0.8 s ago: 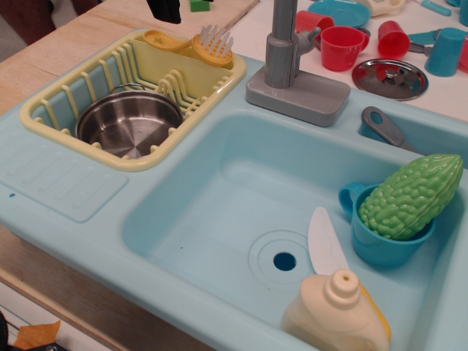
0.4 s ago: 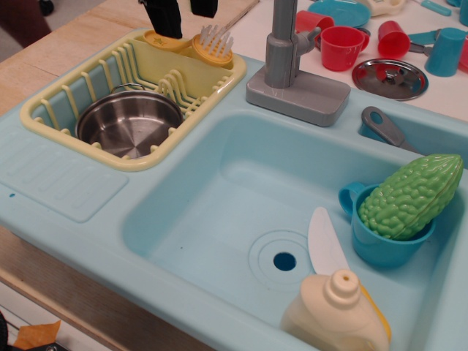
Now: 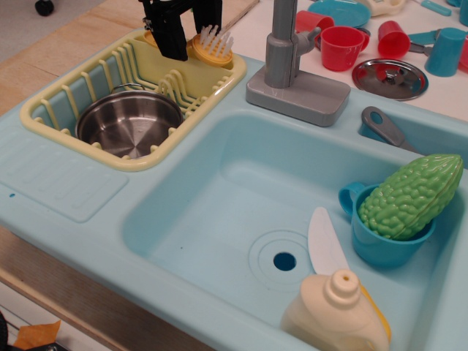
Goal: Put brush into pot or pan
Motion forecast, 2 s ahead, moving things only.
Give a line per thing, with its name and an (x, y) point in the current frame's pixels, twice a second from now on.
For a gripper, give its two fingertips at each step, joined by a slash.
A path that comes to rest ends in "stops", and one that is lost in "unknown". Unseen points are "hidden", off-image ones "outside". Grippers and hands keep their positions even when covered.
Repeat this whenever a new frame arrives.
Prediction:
yellow dish brush: (196, 45) (198, 45) (198, 39) (174, 34) (143, 59)
black robot gripper: (177, 59)/(208, 34) (182, 55)/(203, 38) (184, 48)/(199, 36) (160, 43)/(175, 31) (129, 68)/(145, 54)

